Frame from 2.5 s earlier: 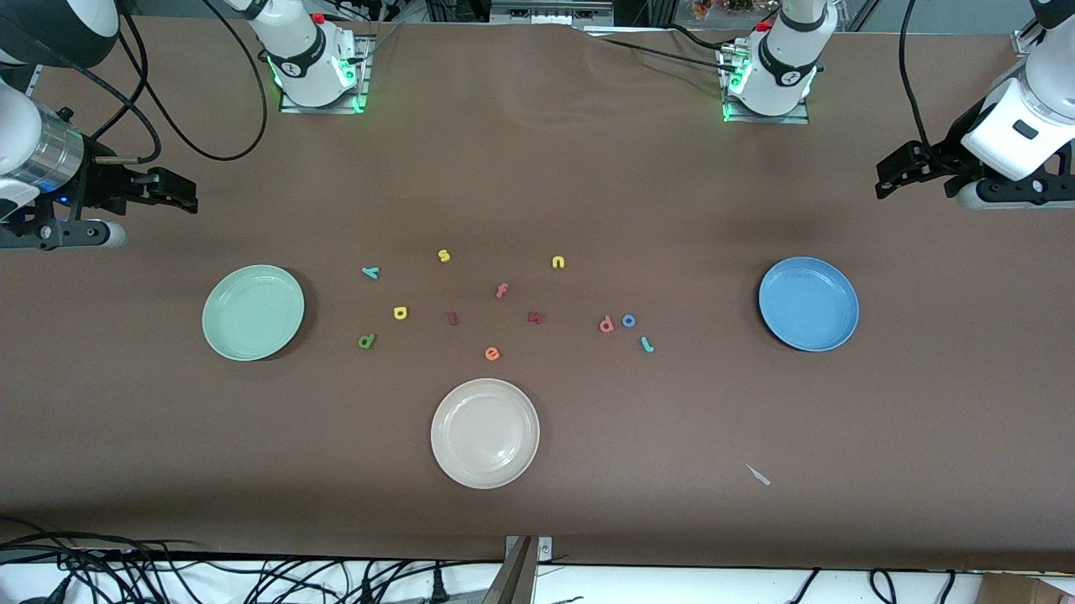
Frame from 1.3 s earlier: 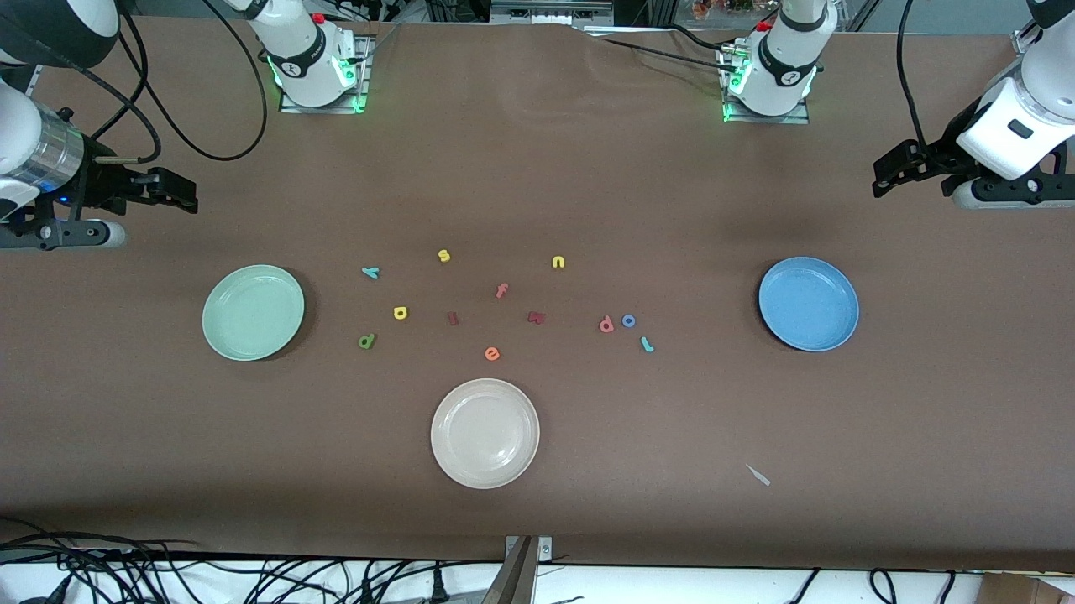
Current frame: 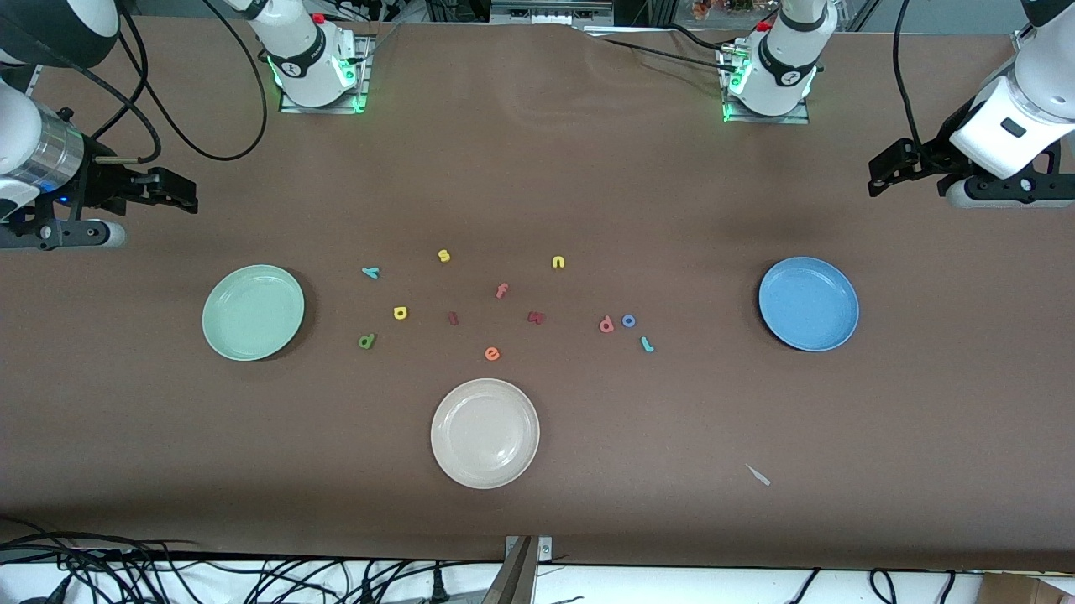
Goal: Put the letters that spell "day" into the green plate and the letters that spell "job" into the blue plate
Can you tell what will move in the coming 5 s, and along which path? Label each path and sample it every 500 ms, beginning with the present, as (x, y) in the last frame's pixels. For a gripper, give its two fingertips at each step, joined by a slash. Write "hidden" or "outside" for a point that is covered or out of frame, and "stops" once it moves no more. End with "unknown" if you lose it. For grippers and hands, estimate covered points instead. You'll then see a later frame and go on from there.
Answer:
robot's right gripper: (128, 209)/(193, 207) (128, 209)/(193, 207) (128, 209)/(193, 207) (129, 209)/(194, 207) (135, 217)/(199, 215) (141, 221)/(205, 218) (142, 221)/(206, 218) (173, 221)/(236, 214) (233, 229)/(294, 223) (293, 260)/(349, 257) (335, 280)/(386, 280)

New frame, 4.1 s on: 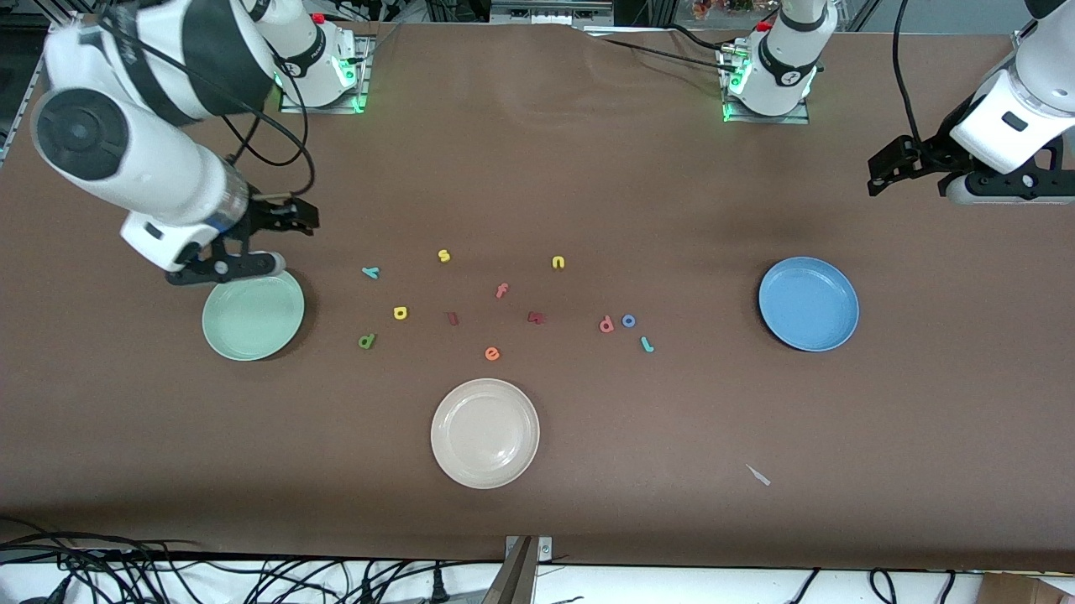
robot's right gripper: (248, 237)/(307, 230) (306, 264)/(361, 261) (341, 282)/(391, 283) (361, 299)/(407, 299) (372, 307)/(416, 309) (375, 307)/(417, 310) (380, 307)/(417, 309) (385, 309)/(415, 311) (390, 310)/(412, 312) stops

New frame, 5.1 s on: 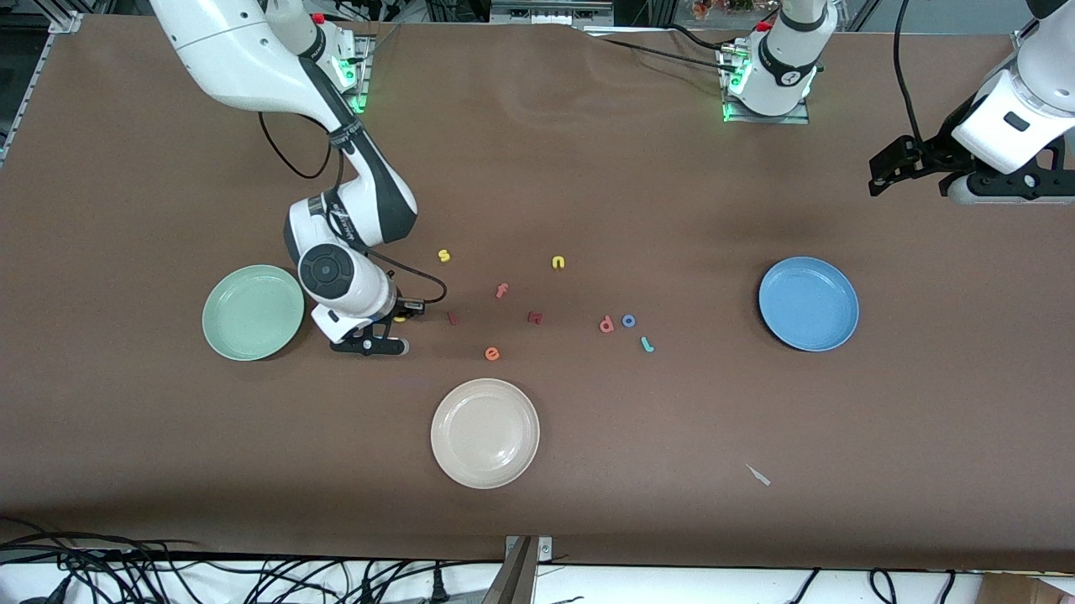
yellow letter d: (398, 315) (338, 317) (299, 314) (270, 310) hidden hidden hidden hidden hidden hidden hidden
robot's left gripper: (873, 189)/(937, 189) (873, 189)/(937, 189) (873, 189)/(937, 189) (873, 189)/(937, 189) (861, 199)/(924, 201) (753, 258)/(809, 264) (662, 278)/(711, 280) (643, 283)/(689, 286) (641, 323)/(683, 322) (622, 341)/(659, 336) (625, 342)/(657, 338)
robot's right gripper: (394, 313)/(407, 313) (333, 315)/(347, 314) (261, 307)/(275, 304) (244, 305)/(275, 300) (286, 305)/(332, 309) (330, 320)/(371, 336) (336, 330)/(376, 345) (342, 335)/(380, 350) (352, 337)/(382, 349) (360, 341)/(380, 349) (364, 342)/(376, 347)

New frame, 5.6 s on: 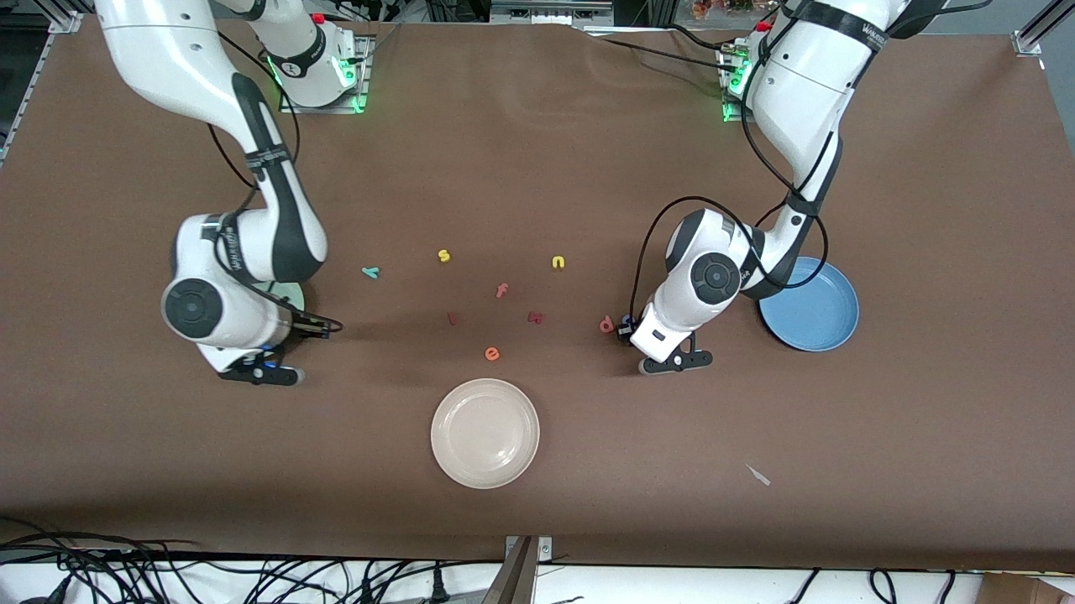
robot's left gripper: (630, 340)/(643, 338) (634, 339)/(638, 339) (638, 343)/(642, 342) (692, 340)/(696, 339) (768, 296)/(773, 296) (795, 276)/(804, 277) (772, 278)/(808, 282) (682, 286)/(719, 294) (598, 289)/(636, 298) (606, 301)/(643, 311) (610, 307)/(640, 317)
robot's right gripper: (303, 329)/(317, 331) (256, 311)/(271, 310) (256, 295)/(302, 294) (303, 271)/(347, 275) (333, 258)/(375, 264) (341, 265)/(382, 271) (350, 268)/(388, 273) (355, 269)/(386, 273) stops

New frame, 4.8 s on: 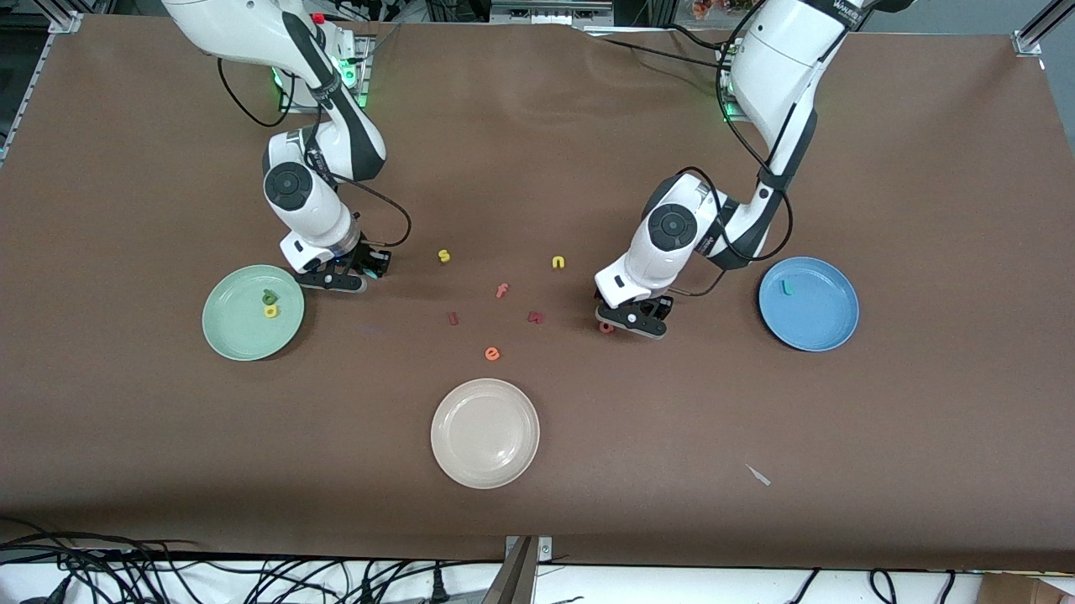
teal letter y: (370, 272) (370, 272) (370, 272) (360, 278) (307, 291) (269, 314) (260, 325) stops
robot's left gripper: (608, 304)/(643, 316) (615, 311)/(634, 317) (610, 312)/(641, 322) (619, 319)/(639, 326) (623, 322)/(635, 326) (682, 339)/(695, 343) (787, 318)/(800, 323) (815, 304)/(828, 309) (803, 299)/(841, 317) (712, 299)/(748, 315) (597, 298)/(633, 306)
robot's right gripper: (362, 271)/(380, 273) (363, 271)/(379, 273) (363, 272)/(379, 273) (357, 276)/(373, 278) (301, 293)/(319, 292) (241, 311)/(263, 309) (236, 311)/(283, 306) (272, 292)/(321, 290) (274, 276)/(327, 271) (248, 245)/(307, 238) (145, 195)/(213, 193)

